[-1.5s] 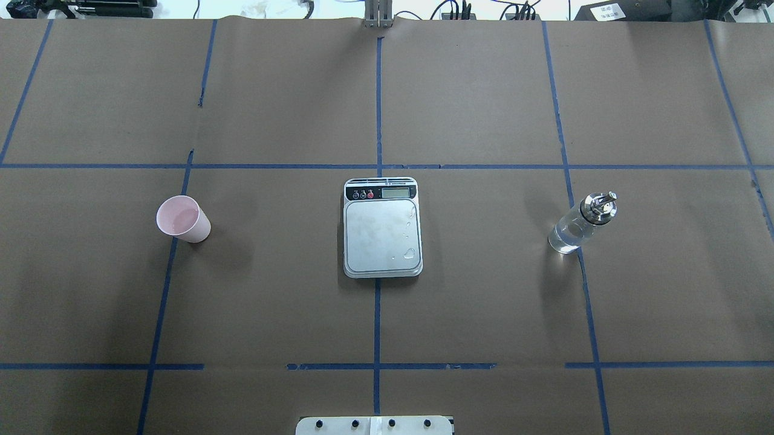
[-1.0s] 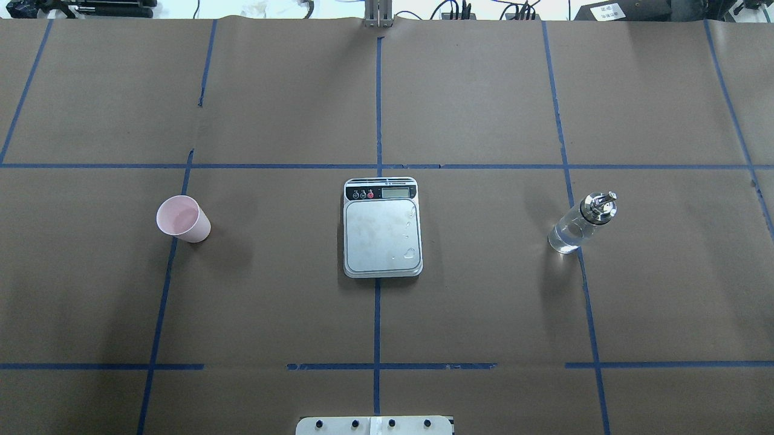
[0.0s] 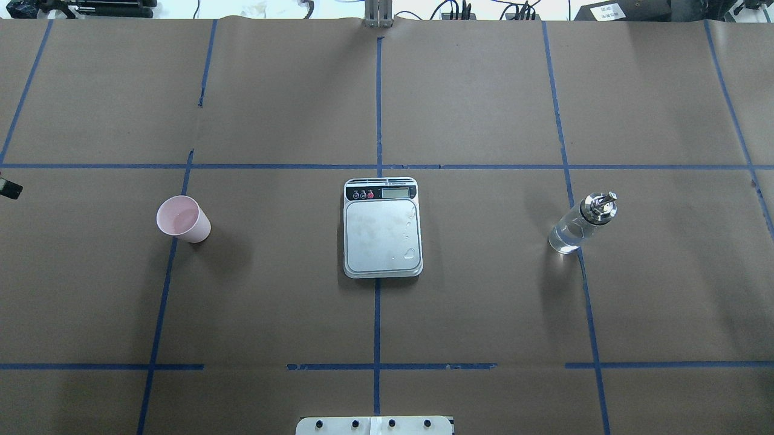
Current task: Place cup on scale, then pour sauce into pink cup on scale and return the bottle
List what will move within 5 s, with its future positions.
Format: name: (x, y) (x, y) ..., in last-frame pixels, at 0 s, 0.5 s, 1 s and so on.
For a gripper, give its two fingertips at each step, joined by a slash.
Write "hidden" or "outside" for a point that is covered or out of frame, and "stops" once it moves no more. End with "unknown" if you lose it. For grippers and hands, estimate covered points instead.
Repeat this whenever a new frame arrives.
pink cup: (184, 219) (184, 219) (184, 219) (184, 219) (185, 218) (192, 215) (258, 213) (324, 212) (380, 211) (385, 217) (383, 218)
robot's left gripper: outside/(19, 195) (54, 200)/(92, 205) (123, 201)/(163, 203) (138, 205)/(176, 208) (151, 220)/(178, 222) (173, 216)/(174, 216) (253, 194)/(255, 193) (341, 203)/(342, 203) (360, 214)/(362, 214) (365, 219)/(367, 219) (363, 224)/(367, 223)
robot's right gripper: outside outside outside outside outside (773, 205)/outside stops

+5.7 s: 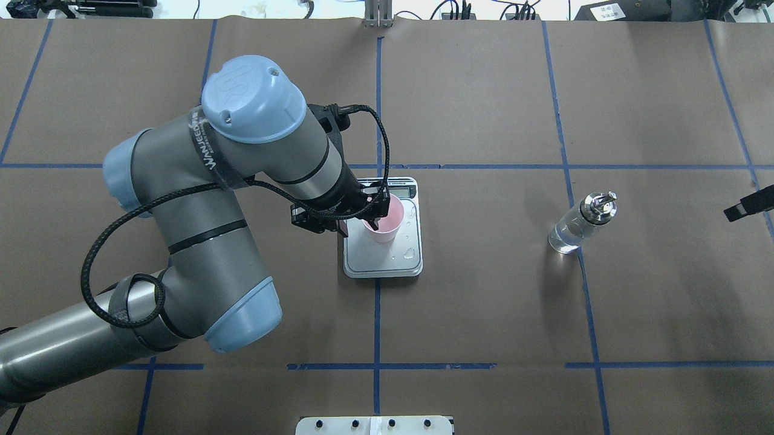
robot's left gripper: (348, 229)/(375, 223) (340, 223)/(368, 216) (325, 207)/(352, 200) (247, 165)/(273, 163) (121, 143)/(147, 148) (68, 129)/(97, 138) (65, 129)/(95, 138) (65, 128)/(96, 138) (65, 127)/(97, 137) stops
robot's right gripper: (722, 218)/(755, 208) (608, 249)/(644, 239) (557, 277)/(597, 271) (551, 289)/(594, 285) (566, 283)/(611, 279) (574, 272)/(621, 267) (558, 268)/(603, 265) (560, 261)/(605, 259) (567, 253)/(612, 252) (562, 245)/(607, 245) (558, 243)/(603, 242)

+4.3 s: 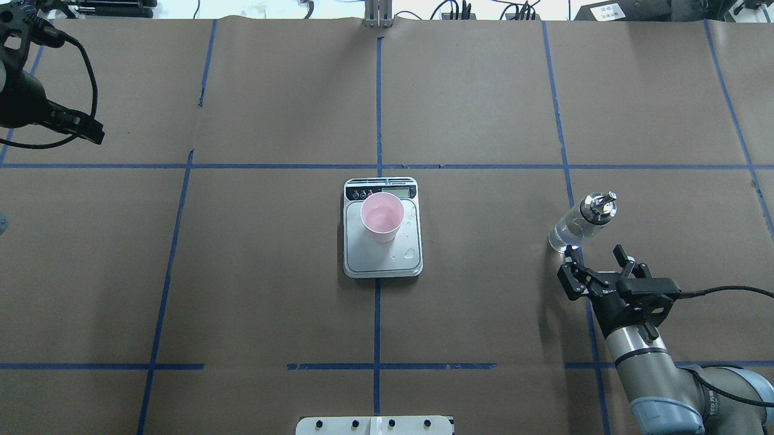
clear glass bottle with metal spout: (582, 224) (582, 224) (582, 224) (582, 224) (582, 224) (582, 224) (581, 221) (574, 211) (552, 200) (518, 191) (482, 186)
robot's right gripper: (567, 247)/(613, 247) (558, 244)/(603, 243) (558, 241)/(603, 240) (558, 234)/(603, 234) (551, 228)/(597, 228) (551, 223)/(596, 223) (554, 217)/(586, 217) (548, 207)/(581, 205) (533, 198)/(567, 193) (494, 193)/(529, 187) (465, 194)/(498, 183)

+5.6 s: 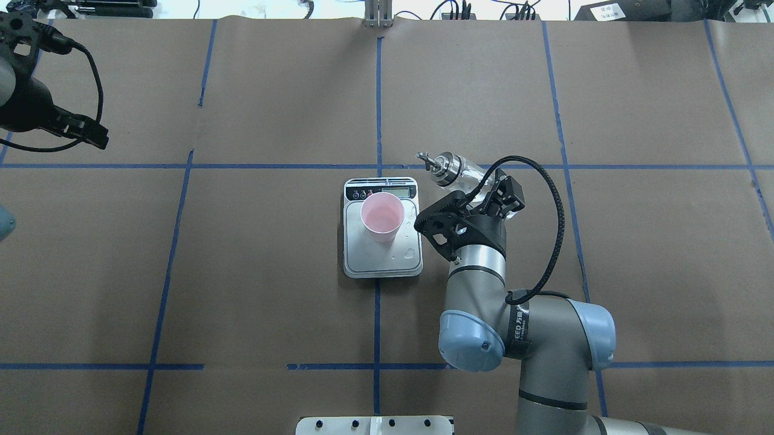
robot's right gripper: (471, 191)/(498, 174) (481, 186)/(501, 165) (477, 185)/(491, 164) (479, 176)/(487, 155) (483, 170)/(485, 149) (483, 168)/(482, 148) (481, 168)/(479, 149) (481, 168)/(478, 150) (483, 167)/(480, 148) (484, 166)/(481, 147) (490, 167)/(488, 147)

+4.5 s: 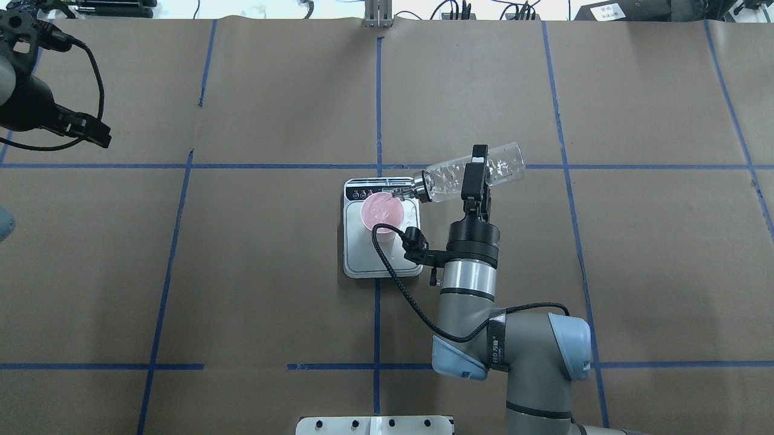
clear glass bottle with metal spout: (468, 174) (471, 179) (474, 183) (476, 188) (486, 196) (496, 203) (549, 213) (580, 219) (586, 221) stops
robot's right gripper: (484, 166)/(481, 147) (490, 166)/(488, 147) (492, 172)/(497, 153) (484, 184)/(499, 165) (459, 195)/(490, 183) (458, 202)/(493, 198) (519, 204)/(552, 205) (554, 210)/(586, 212) (559, 215)/(590, 216) stops

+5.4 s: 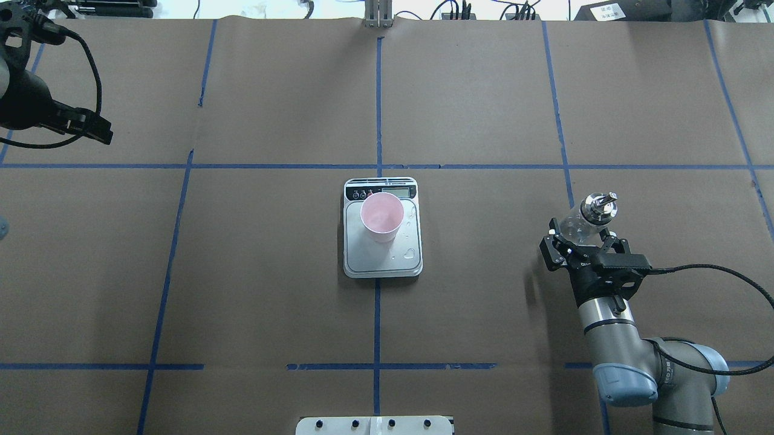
robot's left gripper: (65, 128)/(108, 138) (63, 129)/(105, 139) (61, 130)/(104, 140) (61, 130)/(105, 140) (62, 130)/(105, 140) (64, 132)/(107, 142) (64, 134)/(106, 144) (50, 136)/(90, 150) outside/(2, 127) outside outside
robot's right gripper: (554, 220)/(597, 222) (552, 223)/(596, 224) (545, 242)/(590, 241) (561, 265)/(605, 262) (617, 274)/(658, 270) (639, 266)/(680, 258) (659, 220)/(700, 211) (704, 155)/(746, 145) outside outside outside

